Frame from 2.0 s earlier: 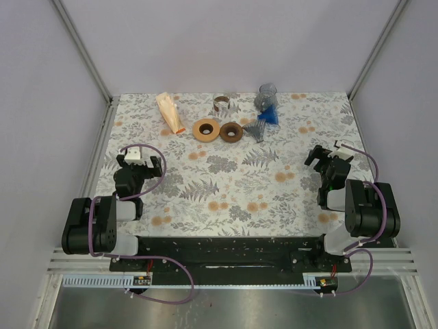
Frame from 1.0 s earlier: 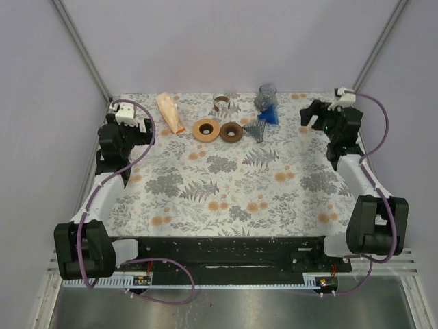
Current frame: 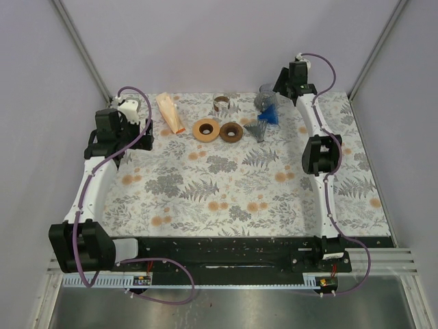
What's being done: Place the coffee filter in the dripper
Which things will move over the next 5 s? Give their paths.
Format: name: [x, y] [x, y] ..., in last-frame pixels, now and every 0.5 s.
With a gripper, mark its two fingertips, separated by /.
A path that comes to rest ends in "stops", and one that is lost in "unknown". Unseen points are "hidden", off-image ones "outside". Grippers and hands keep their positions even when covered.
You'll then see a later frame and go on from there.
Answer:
glass carafe with handle: [266, 98] [266, 99] [266, 99] [264, 96] [245, 122] [226, 148] [213, 170] [213, 179] stops
blue ribbed dripper: [270, 115] [269, 114] [277, 118] [275, 114] [269, 110] [263, 106] [260, 104] [266, 105] [271, 108] [274, 111] [271, 108]
robot's right gripper: [275, 88]/[286, 93] [273, 93]/[277, 94] [276, 93]/[277, 93] [276, 89]/[276, 89] [276, 76]/[277, 77] [230, 104]/[231, 103] [209, 157]/[209, 157] [209, 167]/[209, 166] [208, 173]/[208, 161] [209, 117]/[220, 108] [228, 124]/[241, 120]

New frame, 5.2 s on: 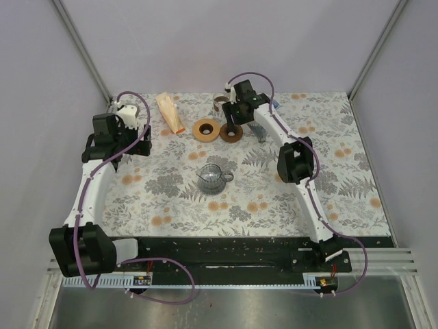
dark wooden ring: [231, 132] [231, 132] [230, 133] [229, 134] [221, 142] [214, 160] [210, 170] stops
robot's right gripper: [229, 127]/[241, 123] [234, 131]/[240, 129] [235, 132]/[240, 130] [235, 130]/[240, 128] [225, 139]/[231, 136] [214, 163]/[218, 157] [212, 165]/[217, 160] [213, 168]/[219, 159] [218, 141]/[235, 128] [261, 105]/[279, 108] [260, 119]/[272, 121]

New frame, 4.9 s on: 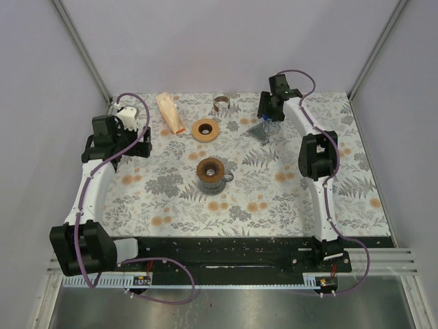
clear ribbed dripper: [260, 132] [261, 145] [262, 164] [258, 169] [259, 174] [258, 166] [242, 143] [213, 147] [208, 158] [206, 160] [205, 161]
robot's left gripper: [129, 142]/[151, 146] [129, 143]/[151, 147] [129, 143]/[151, 147] [129, 143]/[151, 147] [129, 143]/[151, 147] [129, 143]/[151, 147] [136, 137]/[157, 141] [169, 134]/[185, 140] [182, 148]/[196, 152] [188, 156]/[195, 158] [196, 160]/[196, 160]
robot's right gripper: [259, 118]/[272, 120] [266, 136]/[267, 136] [266, 131]/[274, 132] [250, 150]/[265, 147] [261, 164]/[266, 162] [268, 164]/[268, 164] [252, 130]/[252, 130] [220, 143]/[220, 143] [216, 150]/[216, 150] [215, 155]/[215, 155] [214, 156]/[214, 156]

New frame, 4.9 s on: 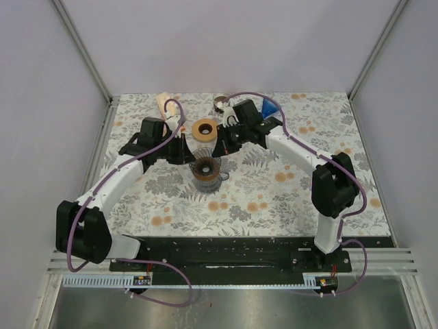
robot's left gripper: [196, 160]/[196, 160] [197, 158]/[197, 158] [198, 159]/[198, 159] [197, 155]/[199, 156] [189, 158]/[198, 160] [186, 141]/[197, 146] [168, 112]/[177, 113] [164, 108]/[169, 108] [160, 109]/[165, 109] [163, 108]/[168, 107] [164, 108]/[168, 108]
robot's right gripper: [214, 156]/[214, 156] [216, 154]/[216, 154] [217, 154]/[217, 154] [216, 153]/[218, 153] [213, 155]/[219, 153] [212, 153]/[220, 150] [222, 138]/[233, 133] [232, 140]/[243, 136] [234, 141]/[245, 137] [235, 143]/[245, 138] [234, 145]/[245, 141]

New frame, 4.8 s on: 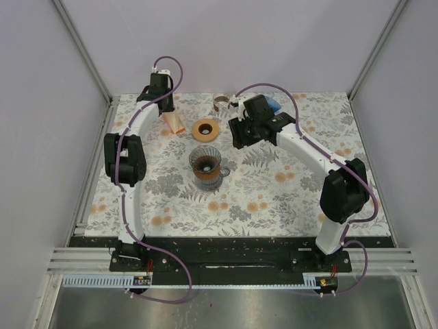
white paper coffee filter: [168, 110] [169, 110] [169, 110] [169, 110] [169, 109] [168, 104] [168, 109] [169, 110] [176, 113] [189, 120] [201, 136]
robot's left gripper: [163, 108]/[168, 108] [165, 109]/[167, 109] [165, 109]/[165, 109] [164, 102]/[164, 102] [165, 102]/[165, 102] [166, 100]/[166, 100] [169, 107]/[169, 107] [170, 107]/[170, 107] [173, 111]/[173, 111] [163, 110]/[180, 108] [168, 115]/[185, 115]
robot's right gripper: [234, 145]/[245, 140] [234, 146]/[245, 141] [234, 146]/[245, 141] [234, 146]/[245, 141] [235, 145]/[245, 140] [212, 124]/[223, 118] [177, 129]/[189, 120] [179, 126]/[189, 118] [184, 121]/[185, 120] [194, 119]/[194, 119] [210, 137]/[210, 137]

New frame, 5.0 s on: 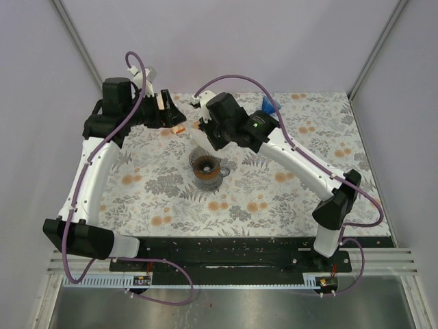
white paper coffee filter: [203, 140] [205, 155] [203, 156] [202, 158] [207, 158] [205, 159] [203, 158] [205, 159] [204, 159] [200, 159] [198, 159]
robot's left gripper: [169, 118]/[186, 117] [177, 135]/[192, 135] [178, 140]/[193, 139] [175, 135]/[191, 134] [174, 138]/[189, 137] [174, 150]/[189, 147] [167, 145]/[182, 140] [170, 148]/[185, 144] [168, 149]/[182, 144] [163, 154]/[177, 149] [168, 155]/[179, 151]
robot's right gripper: [211, 140]/[211, 140] [210, 154]/[210, 154] [204, 154]/[213, 147] [203, 149]/[204, 148] [201, 159]/[201, 159] [201, 164]/[201, 164] [204, 166]/[204, 166] [206, 169]/[206, 169] [204, 169]/[204, 169] [201, 169]/[201, 169] [196, 165]/[198, 164]

